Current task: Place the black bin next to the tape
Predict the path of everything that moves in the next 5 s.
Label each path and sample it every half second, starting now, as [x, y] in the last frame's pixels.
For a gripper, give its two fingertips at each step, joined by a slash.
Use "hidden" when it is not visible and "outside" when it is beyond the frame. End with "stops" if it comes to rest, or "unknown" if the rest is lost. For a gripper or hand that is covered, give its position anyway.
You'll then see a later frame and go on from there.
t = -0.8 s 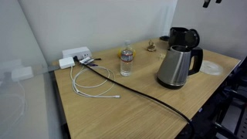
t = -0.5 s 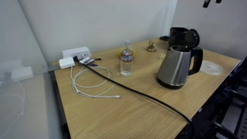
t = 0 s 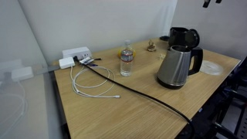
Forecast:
gripper: [217, 3]/[205, 7] [217, 3]/[205, 7] outside/[193, 4] [192, 9]/[181, 12] [189, 20]/[179, 23] [189, 23]/[179, 26] [188, 22]/[179, 27] [185, 26]/[179, 32] [184, 29]/[181, 36] [180, 34]/[178, 39] [178, 35]/[178, 37]

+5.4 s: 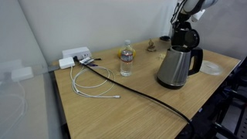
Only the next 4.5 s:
black bin: [181, 36] [184, 32] [179, 34] [180, 39] [183, 44] [185, 46] stops
gripper: [177, 33]/[176, 34] [178, 29]/[178, 29] [170, 28]/[170, 28] [168, 32]/[167, 32] [172, 36]/[171, 36] [172, 39]/[171, 39] [176, 36]/[168, 36] [178, 26]/[165, 27] [174, 19]/[163, 20] [174, 19]/[163, 20]

